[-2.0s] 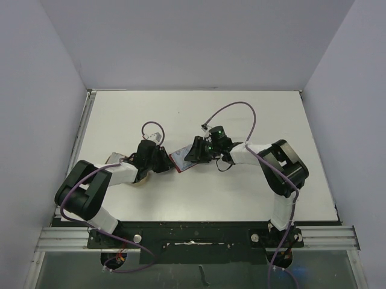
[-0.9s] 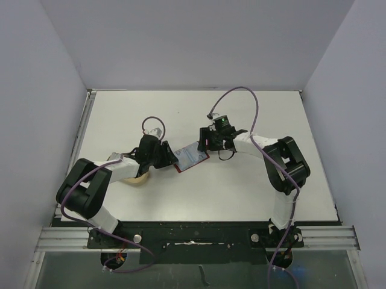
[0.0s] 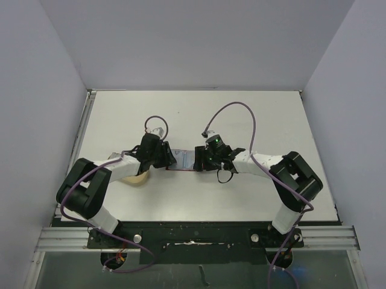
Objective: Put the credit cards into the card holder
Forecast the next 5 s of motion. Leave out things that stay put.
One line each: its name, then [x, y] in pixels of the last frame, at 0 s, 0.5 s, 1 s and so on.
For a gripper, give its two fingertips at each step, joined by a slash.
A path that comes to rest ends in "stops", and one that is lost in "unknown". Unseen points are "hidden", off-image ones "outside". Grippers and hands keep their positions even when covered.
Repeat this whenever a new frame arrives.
red card holder: [184, 160] [184, 160] [183, 160] [185, 160] [187, 160] stops
robot's left gripper: [170, 162]/[175, 161] [170, 162]/[175, 162] [166, 159]/[173, 158] [165, 159]/[172, 157] [172, 158]/[178, 156] [184, 152]/[188, 151] [190, 162]/[194, 160] [189, 162]/[190, 162] [189, 162]/[190, 162] [189, 161]/[190, 161] [184, 157]/[188, 156]
robot's right gripper: [195, 167]/[204, 166] [197, 154]/[208, 154] [201, 157]/[205, 157] [203, 159]/[204, 159] [202, 159]/[204, 159] [201, 160]/[202, 160] [202, 161]/[206, 161] [204, 159]/[205, 159] [200, 159]/[201, 159] [198, 157]/[200, 157] [199, 156]/[200, 156]

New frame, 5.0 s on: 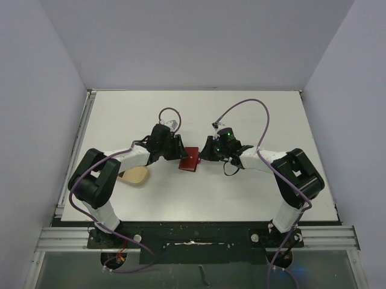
robot's left gripper: [183, 156]/[188, 156] [179, 160]/[185, 159] [186, 162]/[189, 161] [187, 163]/[190, 162] [187, 165]/[190, 164] [185, 165]/[189, 164] [190, 154]/[193, 153] [191, 158]/[193, 158] stops
robot's right gripper: [199, 156]/[200, 156] [200, 157]/[201, 157] [200, 157]/[201, 157] [199, 156]/[201, 156] [198, 156]/[201, 156] [203, 150]/[208, 150] [204, 154]/[208, 155] [203, 156]/[206, 157] stops

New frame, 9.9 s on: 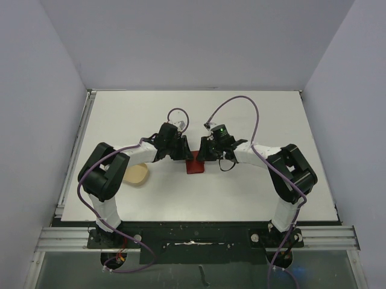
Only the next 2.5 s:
robot's left gripper: [190, 158]/[193, 157] [190, 158]/[193, 158] [190, 158]/[193, 158] [190, 158]/[193, 157] [187, 156]/[192, 156] [168, 136]/[180, 135]
robot's right gripper: [196, 160]/[197, 159] [196, 160]/[197, 160] [196, 160]/[197, 160] [197, 161]/[197, 161] [198, 160]/[200, 159] [206, 139]/[225, 138]

